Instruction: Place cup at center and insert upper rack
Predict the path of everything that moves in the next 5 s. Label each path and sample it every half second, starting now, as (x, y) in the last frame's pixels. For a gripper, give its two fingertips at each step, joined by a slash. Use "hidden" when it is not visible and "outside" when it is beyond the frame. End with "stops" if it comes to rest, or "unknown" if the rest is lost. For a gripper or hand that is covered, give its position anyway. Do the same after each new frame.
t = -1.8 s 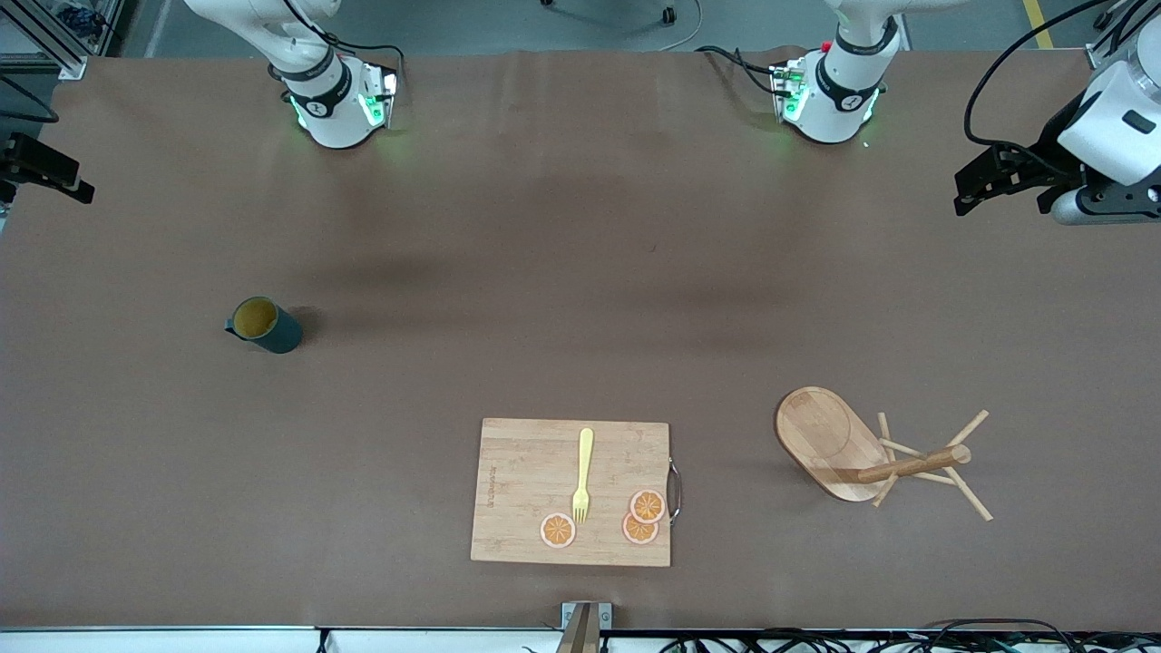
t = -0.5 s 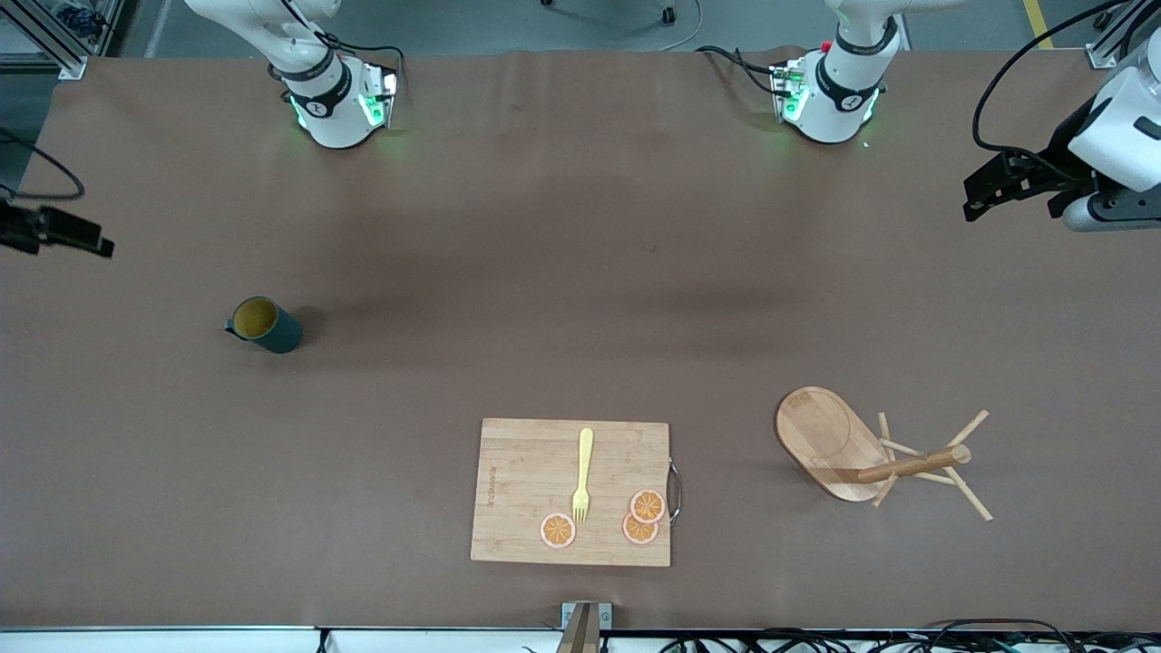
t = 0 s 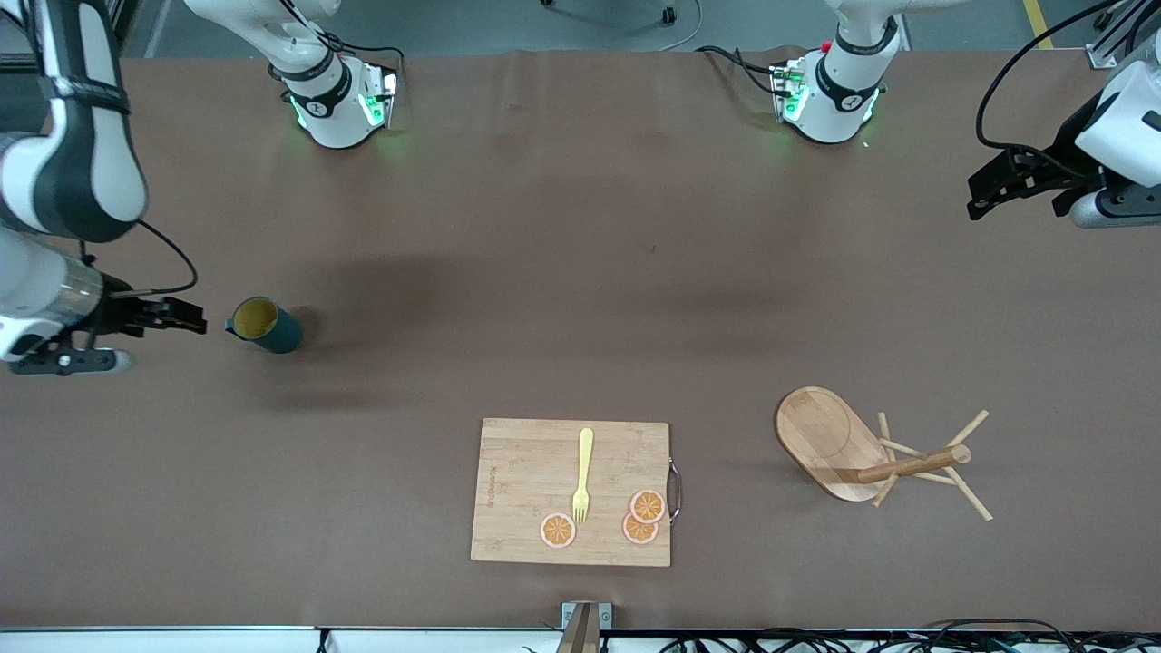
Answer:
dark teal cup: (267, 325) (267, 325) (267, 325) (267, 325) (285, 322) (364, 312) (469, 297) (561, 289) (605, 287) (622, 288) (622, 288)
robot's left gripper: (973, 214)/(1051, 210) (988, 218)/(1067, 213) (986, 223)/(1064, 218) (981, 227)/(1059, 222) (976, 233)/(1053, 229) (975, 235)/(1052, 231) (972, 241)/(1048, 237) (973, 247)/(1049, 243) (970, 255)/(1046, 251) (963, 257)/(1038, 254) (885, 270)/(954, 259)
robot's right gripper: (140, 329)/(198, 327) (177, 337)/(228, 327) (196, 320)/(241, 315) (219, 315)/(251, 312) (250, 314)/(252, 314) (324, 307)/(326, 307) (454, 278)/(456, 279) (567, 262)/(567, 264) (617, 261)/(618, 262) (624, 264)/(624, 267) (625, 246)/(629, 277)

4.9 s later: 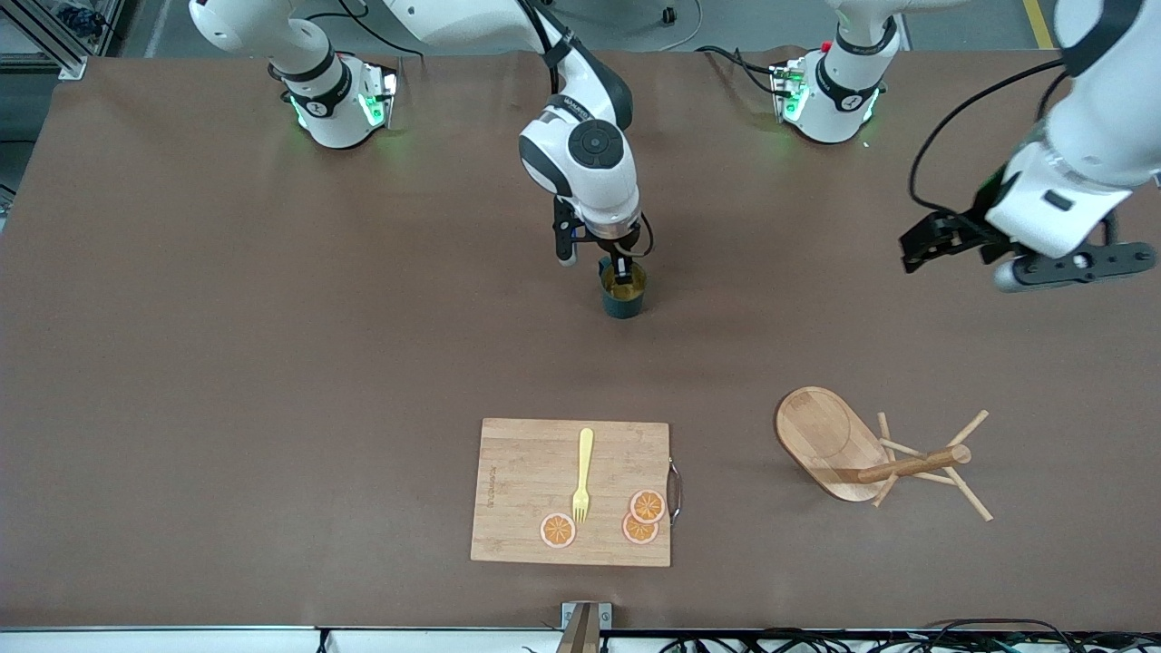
dark teal cup: (622, 288) (622, 288) (622, 288) (622, 288) (622, 288) (622, 288) (622, 288) (622, 288) (622, 288) (619, 296) (642, 314)
robot's left gripper: (912, 266)/(983, 258) (805, 289)/(868, 272) (715, 304)/(772, 285) (626, 309)/(677, 284) (571, 285)/(615, 255) (555, 251)/(588, 220) (572, 256)/(602, 229) (583, 279)/(607, 262) (597, 283)/(616, 268) (603, 281)/(611, 275) (610, 301)/(618, 293)
robot's right gripper: (624, 252)/(627, 276) (586, 226)/(605, 270) (383, 258)/(428, 296) (196, 293)/(258, 303) (54, 307)/(123, 303) (35, 323)/(111, 319) (46, 326)/(122, 322) (58, 319)/(132, 315) (66, 314)/(136, 311) (68, 305)/(139, 301) (69, 280)/(140, 279)

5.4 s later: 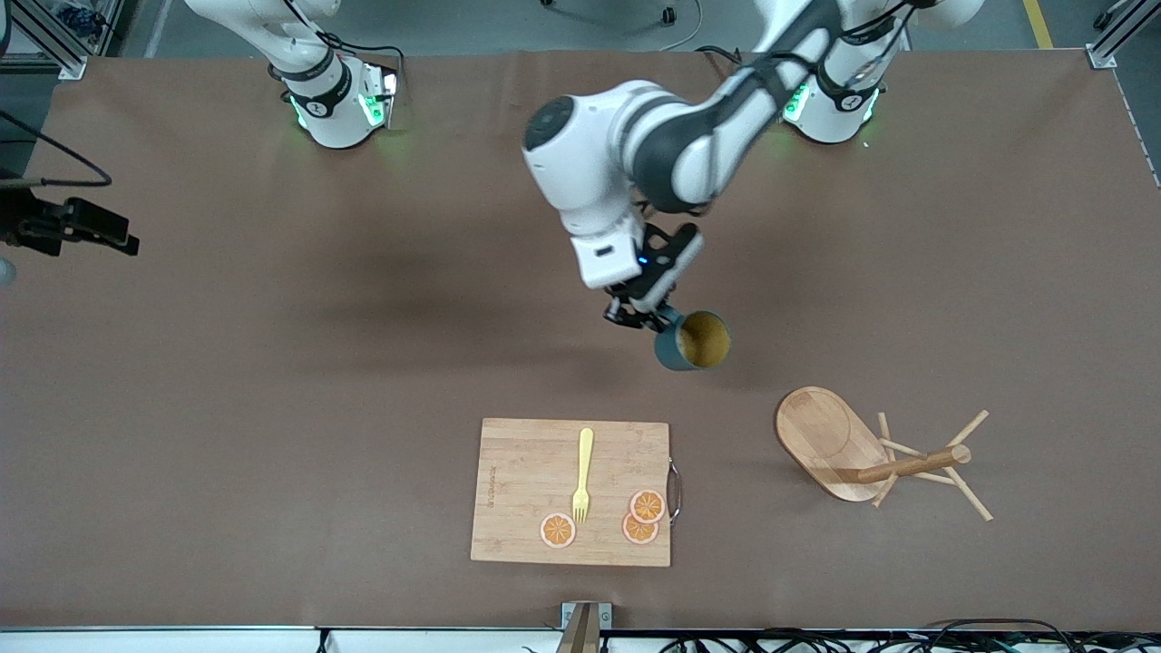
dark teal cup: (693, 341) (741, 386) (787, 409) (822, 430) (830, 443) (856, 454) (875, 458) (878, 461) (883, 460) stops
robot's left gripper: (659, 330)/(667, 320) (705, 364)/(712, 352) (749, 386)/(752, 373) (826, 423)/(825, 409) (831, 439)/(829, 424) (865, 449)/(862, 434) (886, 456)/(882, 441) (889, 459)/(885, 444) (896, 460)/(891, 444) (910, 476)/(894, 425) (935, 415)/(930, 354)
robot's right gripper: (61, 247)/(134, 246) (45, 208)/(120, 207) (34, 195)/(110, 194) stops

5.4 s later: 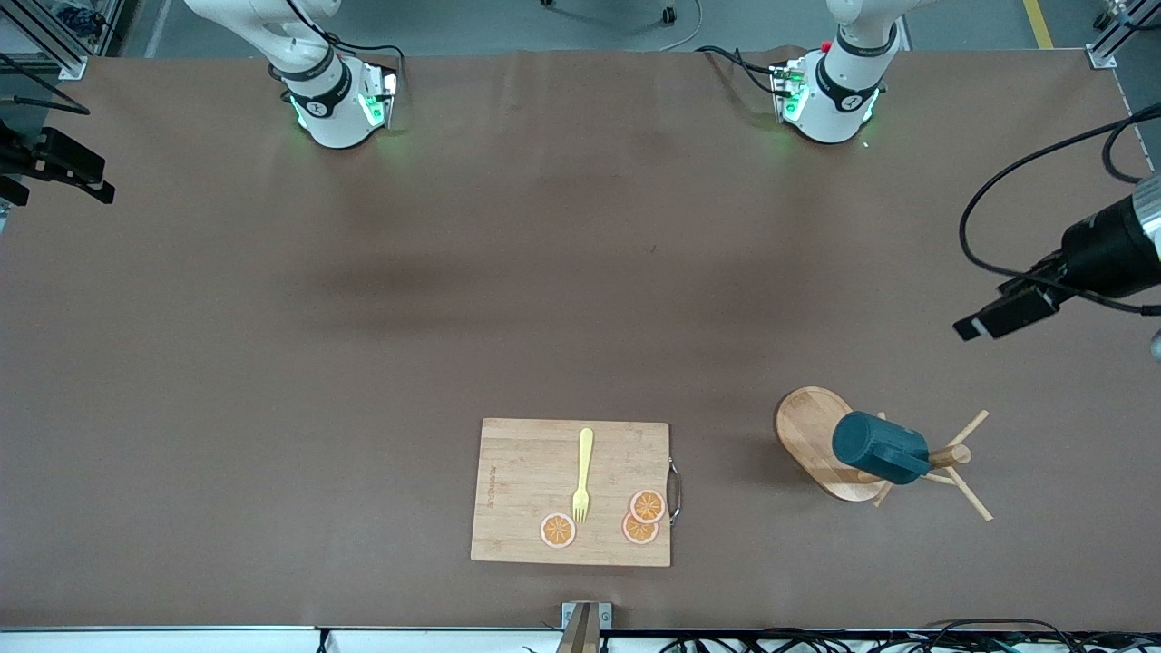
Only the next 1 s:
robot's left gripper: (960, 335)/(997, 298) (964, 284)/(1033, 265) (928, 224)/(999, 214)

